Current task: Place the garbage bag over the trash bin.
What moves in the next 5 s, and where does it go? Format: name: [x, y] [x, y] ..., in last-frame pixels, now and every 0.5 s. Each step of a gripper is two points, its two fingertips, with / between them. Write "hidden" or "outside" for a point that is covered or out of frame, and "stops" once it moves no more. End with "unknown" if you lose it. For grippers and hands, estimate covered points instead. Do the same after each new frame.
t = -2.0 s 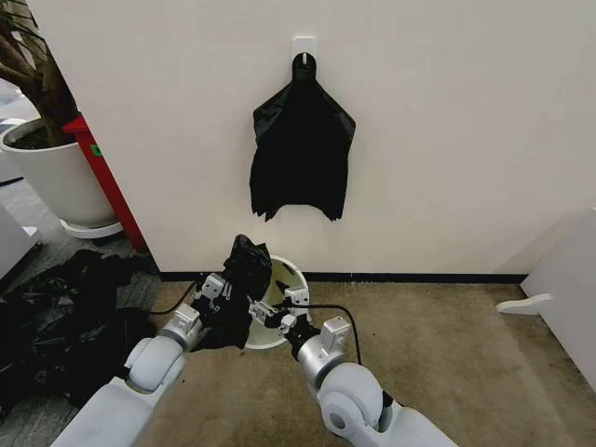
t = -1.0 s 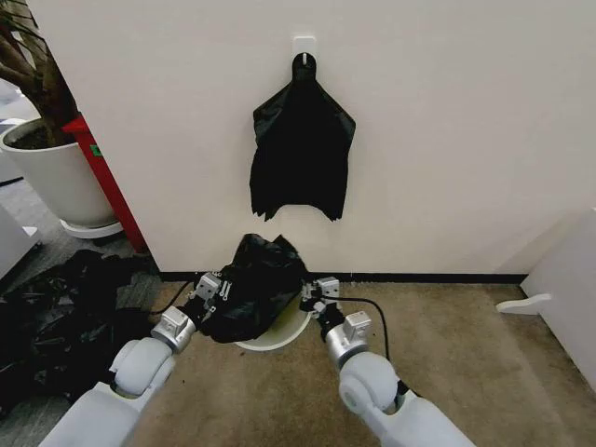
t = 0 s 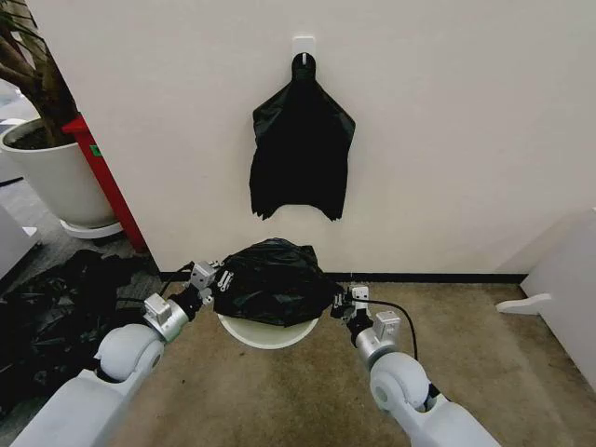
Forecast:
black garbage bag: [275, 283] [269, 279] [265, 276] [272, 279] [278, 283] [279, 281] [273, 282] [274, 284] [280, 276] [278, 275] [284, 279]
white round trash bin: [268, 301] [263, 294] [260, 288] [266, 291] [271, 295] [272, 293] [270, 286] [273, 283] [280, 278] [278, 278] [284, 282]
robot's left gripper: [240, 253]/[241, 254] [231, 247]/[233, 247] [224, 246]/[226, 246] [236, 253]/[237, 253] [239, 254]/[241, 255] [239, 252]/[240, 253] [235, 245]/[236, 245] [236, 242]/[237, 242] [241, 242]/[242, 242] [234, 243]/[235, 243] [242, 249]/[243, 249]
robot's right gripper: [330, 283]/[330, 283] [325, 298]/[321, 298] [336, 301]/[318, 316] [311, 289]/[279, 317] [297, 289]/[281, 300] [291, 296]/[291, 296] [284, 332]/[284, 332] [278, 354]/[278, 354] [305, 318]/[305, 318] [313, 339]/[306, 354] [301, 292]/[283, 309]

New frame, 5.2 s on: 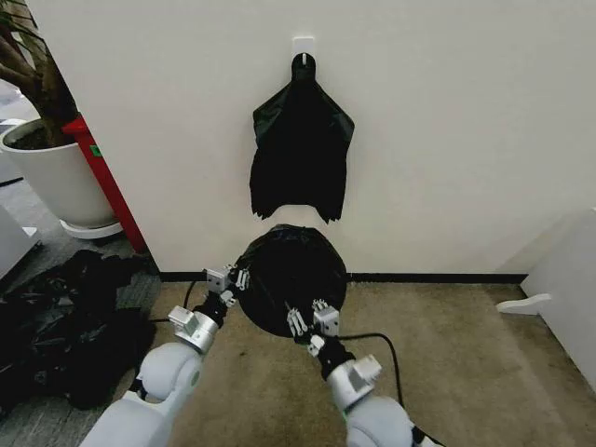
black garbage bag: [292, 281] [298, 291] [303, 297] [306, 299] [308, 301] [310, 303] stops
white round trash bin: [292, 284] [298, 294] [303, 301] [306, 303] [308, 305] [310, 306] [312, 307] [312, 308] [313, 310] [314, 309] [313, 305]
robot's left gripper: [249, 251]/[250, 252] [258, 259]/[259, 259] [264, 265]/[265, 266] [265, 268]/[266, 269] [268, 268]/[269, 268] [269, 269]/[270, 270] [271, 271]/[272, 271] [272, 270]/[273, 271] [275, 274]/[275, 274] [275, 273]/[276, 274] [272, 268]/[273, 269]
robot's right gripper: [296, 287]/[284, 292] [299, 279]/[299, 279] [308, 277]/[308, 277] [320, 271]/[320, 272] [302, 296]/[302, 296] [317, 282]/[317, 282] [301, 294]/[301, 294] [314, 277]/[314, 277] [297, 268]/[297, 268] [318, 269]/[318, 269] [305, 292]/[305, 292]

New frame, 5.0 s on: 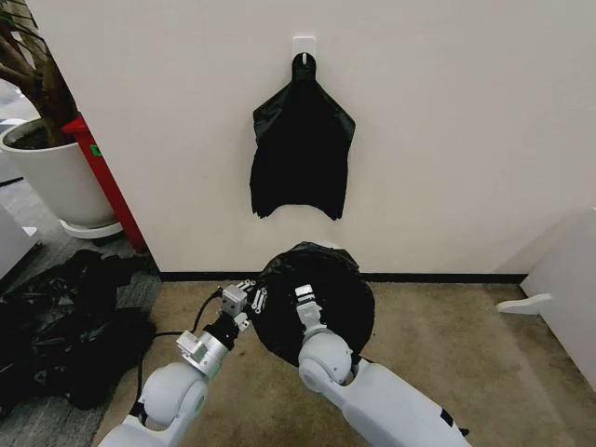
black garbage bag: [314, 305] [309, 300] [294, 291] [277, 280] [259, 270] [257, 271] [260, 271] [268, 284] [284, 313] [296, 323] [299, 318]
white round trash bin: [313, 305] [308, 301] [295, 294] [280, 286] [266, 278] [264, 278] [266, 275] [271, 286] [284, 313] [295, 325] [297, 321]
robot's left gripper: [272, 268]/[273, 269] [265, 263]/[266, 264] [254, 262]/[255, 262] [236, 271]/[237, 271] [219, 280]/[219, 279] [217, 279]/[218, 279] [224, 274]/[225, 274] [226, 278]/[227, 278] [242, 303]/[242, 302] [251, 318]/[262, 315] [233, 310]/[260, 303]
robot's right gripper: [305, 292]/[305, 292] [300, 279]/[299, 279] [285, 268]/[266, 280] [308, 254]/[269, 277] [333, 282]/[295, 296] [334, 285]/[300, 298] [317, 300]/[286, 317] [332, 280]/[306, 310] [356, 244]/[320, 264] [352, 247]/[316, 267] [346, 251]/[311, 271]

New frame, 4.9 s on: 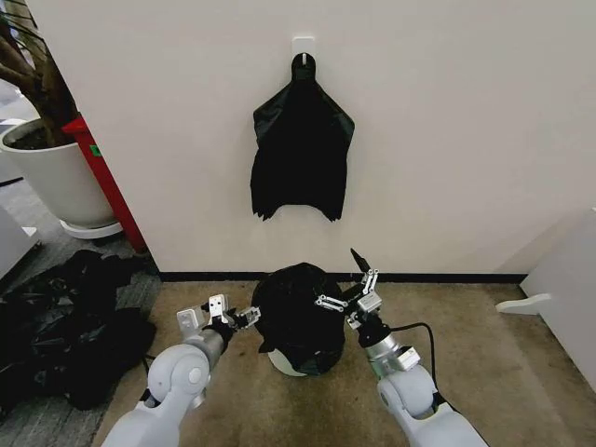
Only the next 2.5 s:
robot's left gripper: [236, 310]/[260, 304] [230, 307]/[259, 298] [225, 293]/[251, 282] [206, 252]/[239, 248] [153, 241]/[195, 238] [158, 244]/[199, 241]
robot's right gripper: [347, 250]/[312, 270] [341, 257]/[306, 277] [333, 269]/[299, 286] [384, 249]/[344, 254] [460, 262]/[412, 262] [464, 262]/[416, 262]

